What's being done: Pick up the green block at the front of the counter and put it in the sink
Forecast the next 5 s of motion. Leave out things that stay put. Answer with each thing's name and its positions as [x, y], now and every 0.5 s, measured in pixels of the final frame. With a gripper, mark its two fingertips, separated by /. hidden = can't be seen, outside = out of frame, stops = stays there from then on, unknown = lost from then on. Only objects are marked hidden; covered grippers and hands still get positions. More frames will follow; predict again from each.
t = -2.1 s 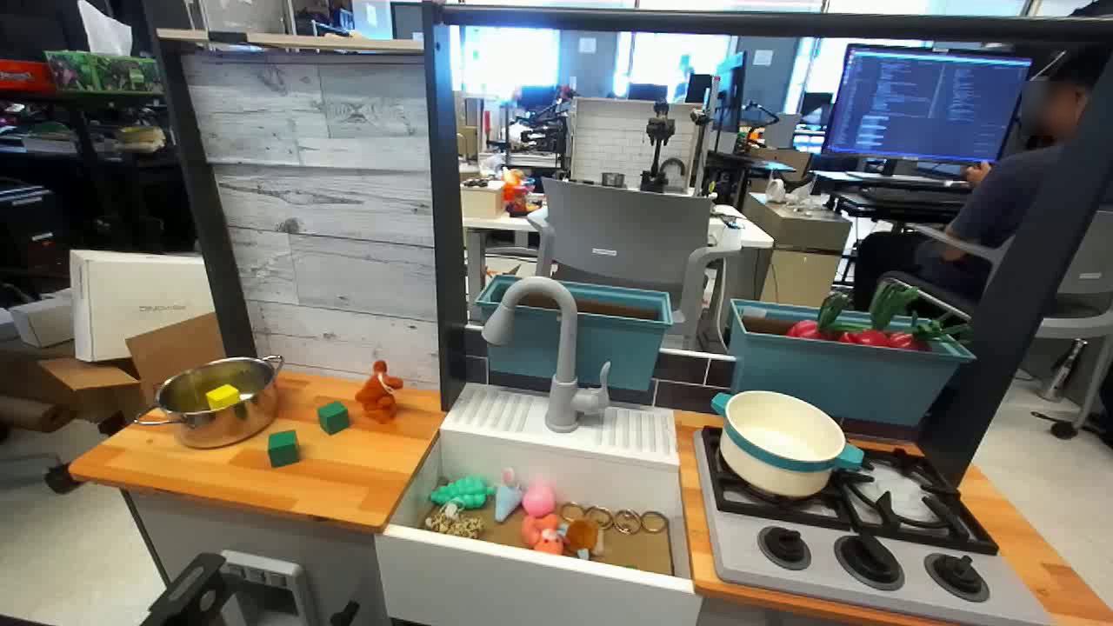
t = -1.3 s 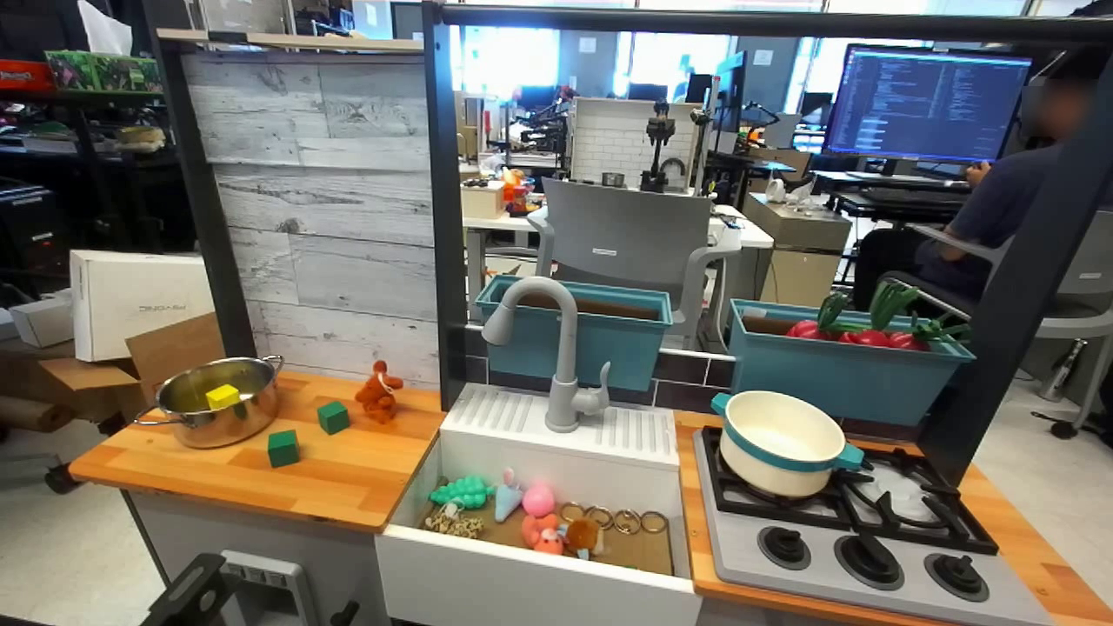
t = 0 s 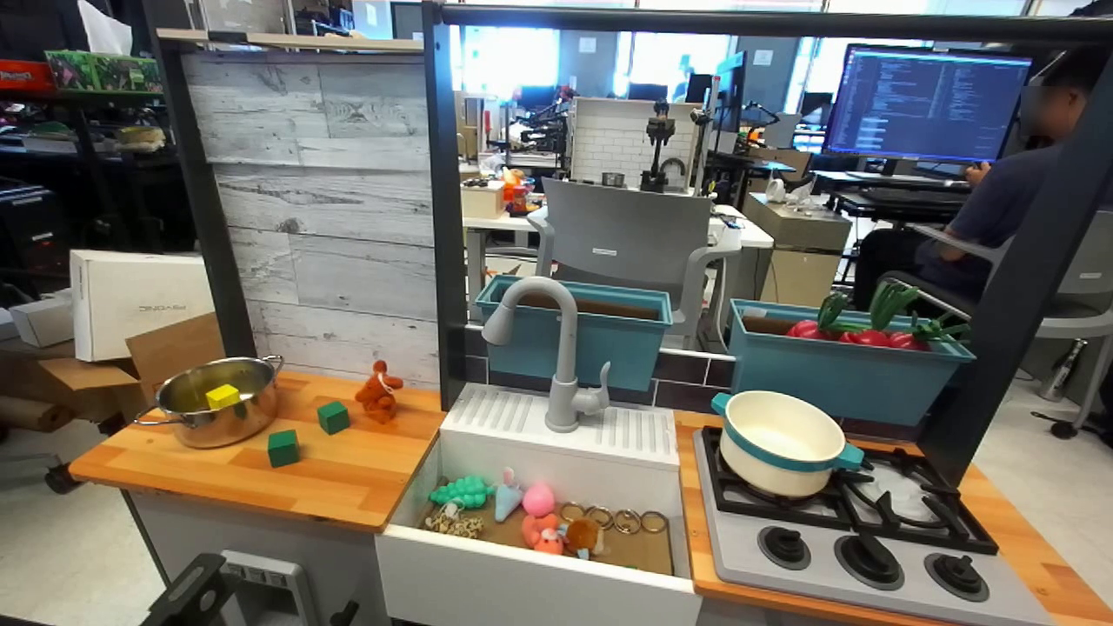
gripper: outside outside/[76, 6] outside [207, 101]/[156, 116] [219, 171]/[160, 187] [346, 211]/[287, 242] [273, 288]/[211, 302] [238, 297]/[172, 306] [265, 353]/[190, 353] [336, 421]/[268, 424] [328, 412]/[254, 429]

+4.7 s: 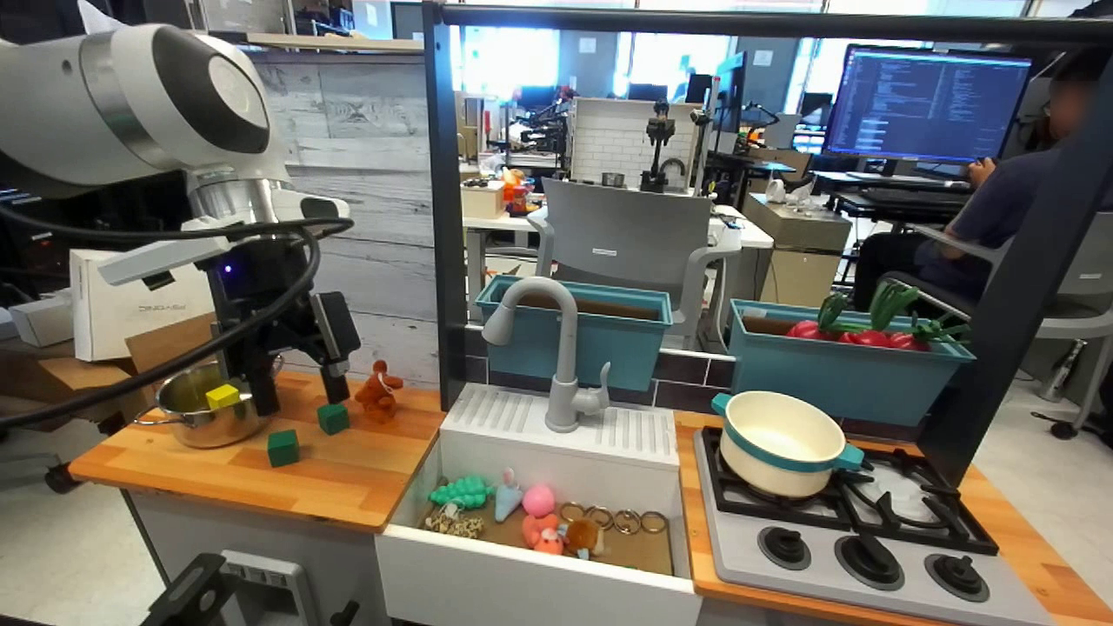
gripper: [337, 403]/[272, 414] [336, 444]/[253, 467] [375, 482]/[285, 517] [376, 481]/[287, 515] [376, 481]/[287, 515] [378, 464]/[297, 495] [352, 405]/[275, 431] [317, 450]/[224, 480] [344, 432]/[262, 460] [322, 423]/[241, 453] [331, 448]/[252, 479]

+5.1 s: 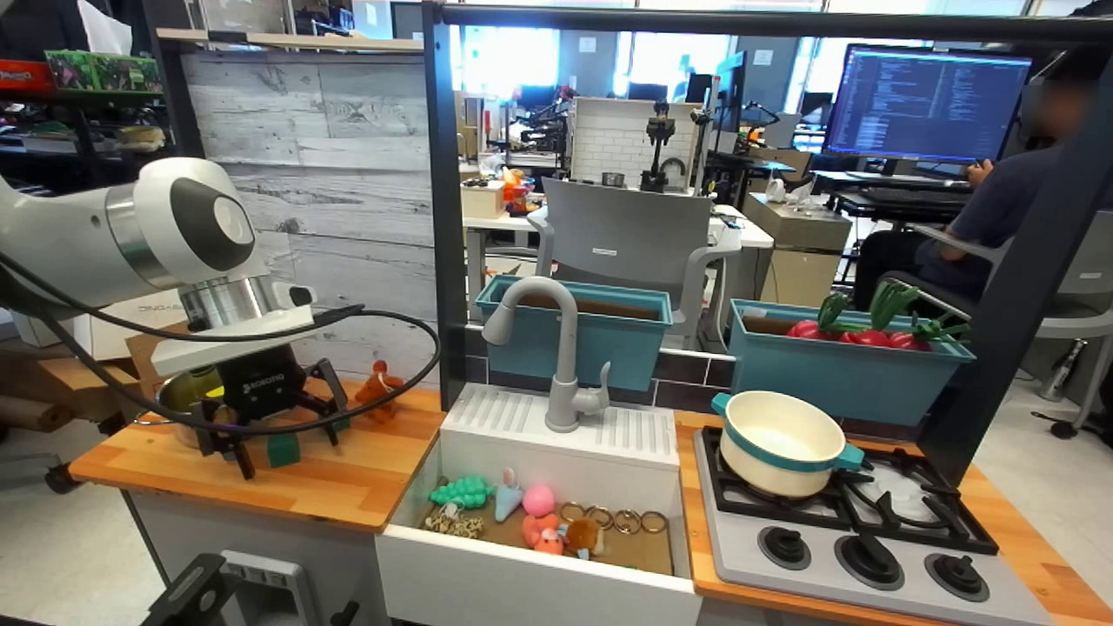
green block: [283, 449] [283, 449] [294, 446] [323, 442] [398, 446] [439, 440] [531, 433] [600, 425] [574, 411] [551, 412] [531, 423]
gripper: [332, 444]/[255, 474] [328, 429]/[256, 457] [316, 453]/[285, 465] [342, 449]/[314, 461] [418, 461]/[390, 471] [457, 454]/[430, 462] [568, 449]/[541, 455] [630, 440]/[604, 444] [589, 399]/[572, 398] [563, 444]/[550, 444] [558, 430]/[548, 430]

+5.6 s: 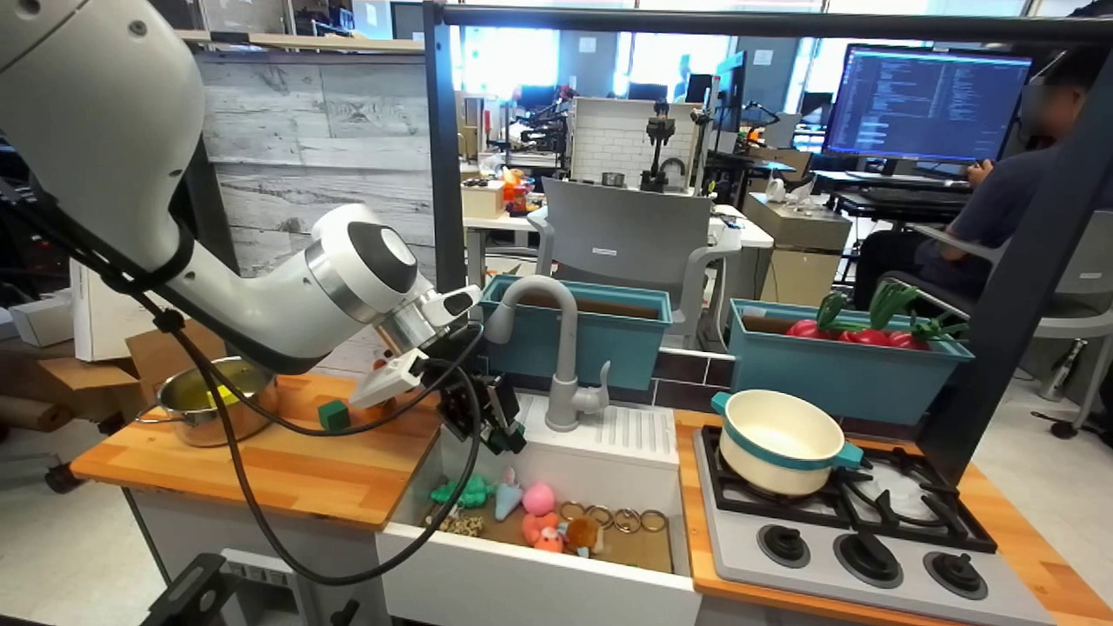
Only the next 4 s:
green block: [506, 436] [514, 440] [516, 445] [518, 450] [517, 479] [516, 510] [515, 537] stops
gripper: [519, 449]/[503, 453] [534, 449]/[514, 458] [540, 453]/[518, 468] [542, 448]/[523, 466] [543, 512]/[521, 534] [558, 505]/[510, 547] stops

